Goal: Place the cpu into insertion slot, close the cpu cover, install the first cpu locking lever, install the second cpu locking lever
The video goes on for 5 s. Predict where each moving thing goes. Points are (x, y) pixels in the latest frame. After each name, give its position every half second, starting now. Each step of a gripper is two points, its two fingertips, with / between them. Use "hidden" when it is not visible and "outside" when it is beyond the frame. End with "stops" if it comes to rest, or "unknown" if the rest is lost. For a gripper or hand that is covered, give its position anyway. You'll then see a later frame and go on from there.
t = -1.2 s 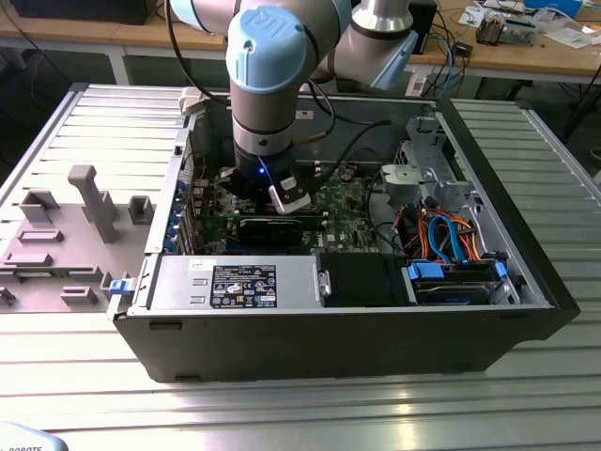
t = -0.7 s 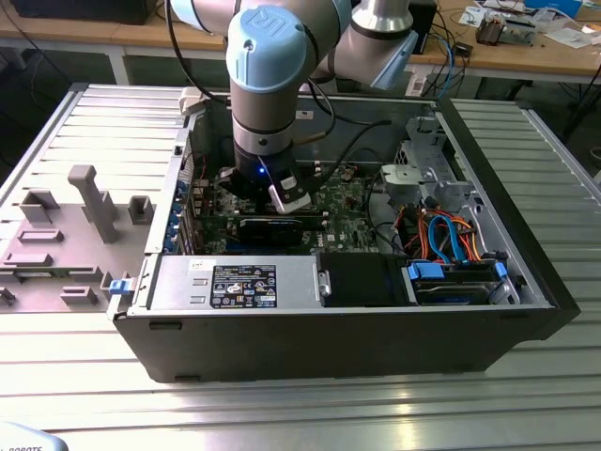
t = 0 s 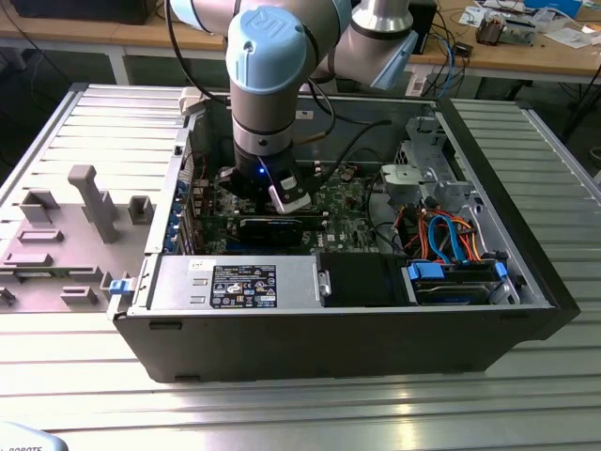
gripper: (262, 209)/(262, 209) (262, 209)/(262, 209) (262, 208)/(261, 208) (262, 209)/(261, 209) (262, 210)/(261, 210) (262, 210)/(261, 210) (260, 210)/(259, 210) (260, 209)/(259, 209) (259, 204)/(259, 204) (259, 198)/(259, 198) (259, 192)/(259, 192)

